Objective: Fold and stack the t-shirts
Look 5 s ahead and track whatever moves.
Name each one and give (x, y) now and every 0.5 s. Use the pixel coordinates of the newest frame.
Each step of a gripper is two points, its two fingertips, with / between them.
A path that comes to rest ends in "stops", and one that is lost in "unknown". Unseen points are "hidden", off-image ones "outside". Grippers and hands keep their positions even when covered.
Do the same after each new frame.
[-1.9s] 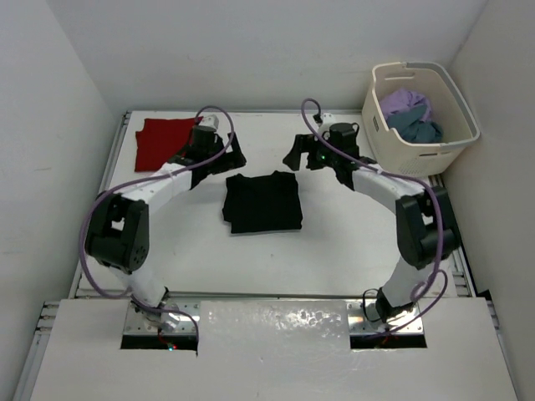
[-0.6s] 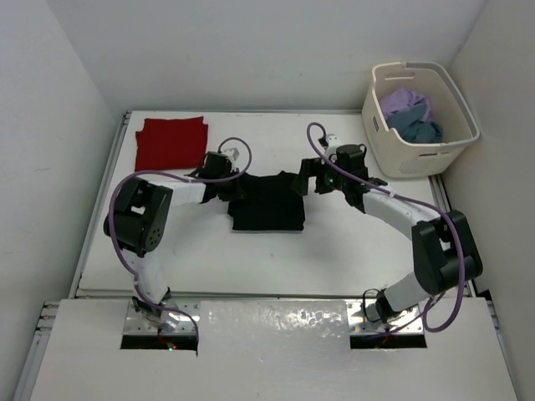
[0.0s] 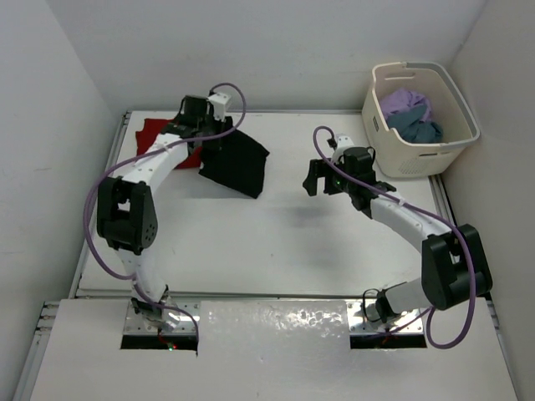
black t-shirt: (233, 161) (199, 146) (195, 139) (186, 127) (178, 130) (170, 133) (168, 139) stops
robot's left gripper: (219, 141)/(221, 141) (188, 124)/(189, 124) (186, 117)/(188, 118) (174, 105)/(176, 105) (164, 115)/(166, 115) (151, 120)/(153, 120) (130, 125)/(155, 120) (135, 108)/(162, 99) (181, 129)/(211, 122) (183, 135)/(213, 131) (180, 137)/(210, 134)
robot's right gripper: (304, 183)/(330, 178) (307, 182)/(333, 178) (307, 183)/(333, 178) (307, 183)/(333, 178) (307, 183)/(333, 179) (306, 185)/(332, 181) (306, 187)/(332, 183) (318, 165)/(347, 162) (372, 96)/(403, 100) (398, 104)/(422, 114) (408, 102)/(409, 102)

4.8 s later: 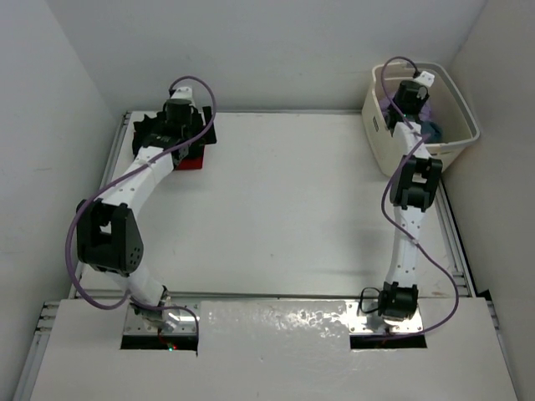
teal t-shirt: (415, 126) (410, 112) (405, 99) (377, 99) (328, 113) (294, 205) (294, 204) (293, 203) (301, 187) (301, 163) (268, 155)
robot's left gripper: (181, 136)/(211, 133) (182, 135)/(212, 132) (185, 134)/(215, 131) (192, 142)/(220, 139) (182, 140)/(211, 134) (183, 170)/(210, 159) (220, 239)/(248, 235) (244, 230)/(254, 230) (244, 187)/(246, 187) (184, 114)/(186, 113) (61, 87)/(63, 87)
robot's right gripper: (402, 104)/(413, 109) (416, 85)/(416, 86) (424, 44)/(425, 44) outside outside (329, 152)/(356, 155) (340, 223)/(369, 222) (344, 240)/(373, 238) (363, 204)/(364, 204) (442, 115)/(443, 115) (531, 77)/(532, 77)

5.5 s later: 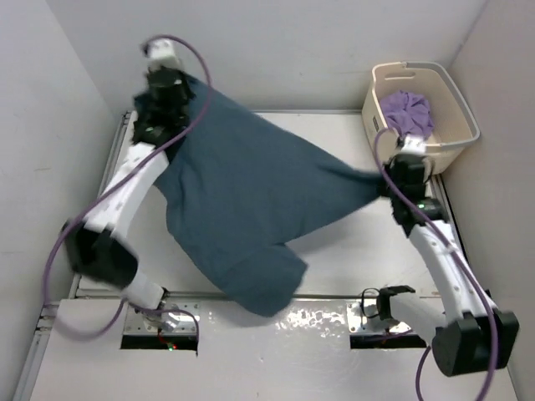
teal t-shirt: (245, 190) (270, 207) (273, 204) (274, 192) (275, 176) (275, 176) (275, 176) (275, 176) (275, 176) (276, 173) (278, 166)
robot's left gripper: (174, 76)/(182, 74) (207, 140)/(234, 138) (225, 179)/(251, 175) (249, 135)/(271, 131) (235, 137)/(258, 132) (208, 235)/(235, 224) (206, 257)/(228, 245) (221, 249)/(224, 248) (224, 247)/(225, 246) (220, 246)/(221, 246) (219, 243)/(220, 243)
robot's right gripper: (385, 180)/(387, 180) (354, 208)/(383, 213) (339, 211)/(365, 215) (332, 199)/(357, 204) (338, 179)/(365, 183) (369, 212)/(397, 222) (369, 210)/(398, 221) (373, 214)/(401, 226) (366, 213)/(389, 225) (374, 207)/(388, 217) (375, 216)/(375, 216)

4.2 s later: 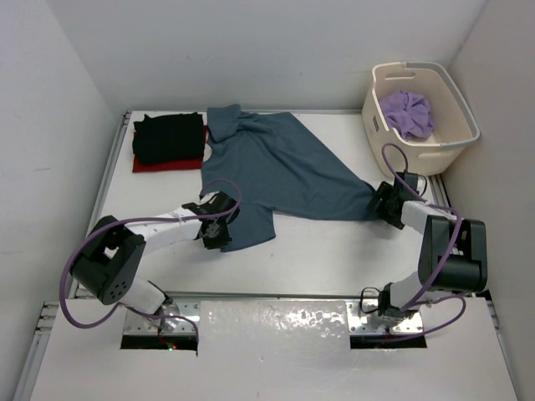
teal t-shirt: (275, 176) (277, 169) (279, 162) (282, 172) (285, 188) (288, 205) (286, 229) (286, 220) (287, 223) (287, 230) (287, 233)
robot's left gripper: (221, 246)/(223, 246) (218, 245)/(220, 245) (224, 210)/(225, 210) (155, 101)/(157, 100) (41, 59)/(43, 59) (96, 35)/(98, 34) (215, 126)/(216, 126) (223, 116)/(224, 116) (214, 141)/(215, 140) (202, 171)/(203, 171) (208, 222)/(210, 222)
robot's right gripper: (369, 210)/(388, 221) (376, 211)/(382, 215) (375, 197)/(375, 198) (432, 115)/(433, 115) (519, 112)/(521, 113) (478, 111)/(479, 111) (380, 164)/(381, 164) (374, 157)/(375, 157) (378, 164)/(379, 164) (385, 168)/(386, 168) (388, 188)/(389, 188)

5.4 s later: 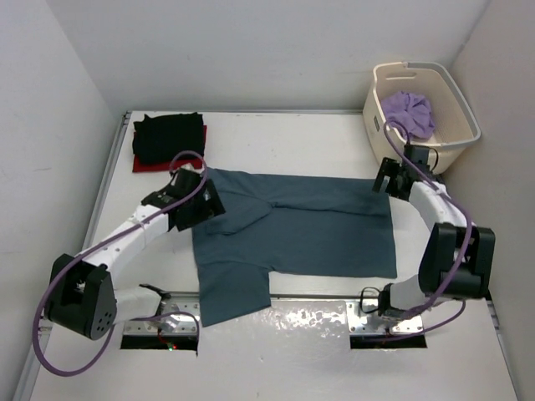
teal t-shirt: (287, 233) (286, 229) (283, 213) (282, 209) (282, 209) (282, 209) (282, 209) (282, 208) (283, 207) (285, 204) (287, 195)
robot's left gripper: (196, 223)/(223, 211) (225, 179)/(249, 169) (220, 159)/(243, 149) (210, 158)/(235, 149) (192, 248)/(220, 234) (199, 295)/(222, 284) (203, 294)/(216, 289) (213, 285)/(214, 285) (217, 272)/(218, 272) (228, 256)/(229, 256) (231, 200)/(233, 199)
robot's right gripper: (378, 189)/(406, 197) (350, 187)/(377, 192) (346, 175)/(372, 181) (342, 166)/(369, 168) (348, 204)/(377, 208) (357, 220)/(386, 227) (362, 221)/(391, 230) (369, 237)/(397, 250) (372, 240)/(390, 251) (379, 245)/(379, 245) (379, 225)/(380, 226)

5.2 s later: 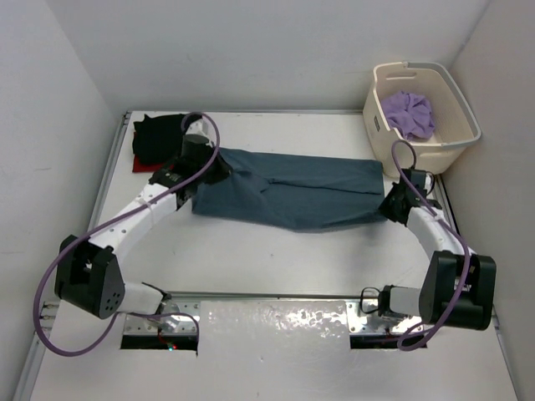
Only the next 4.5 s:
teal t-shirt: (288, 189) (288, 180) (288, 180) (288, 180) (289, 179) (294, 191) (295, 200) stops
robot's left gripper: (230, 168)/(231, 168) (223, 141)/(224, 141) (214, 137)/(228, 133) (211, 146)/(235, 138) (231, 162)/(254, 155) (271, 135)/(290, 129) (299, 137)/(315, 131) (281, 119)/(298, 112) (238, 123)/(261, 117) (230, 172)/(254, 165)
robot's right gripper: (381, 211)/(382, 212) (387, 187)/(387, 188) (382, 177)/(393, 184) (362, 172)/(389, 183) (343, 192)/(368, 199) (295, 251)/(319, 244) (255, 288)/(270, 271) (279, 195)/(303, 186) (299, 158)/(320, 151) (301, 156)/(314, 150)

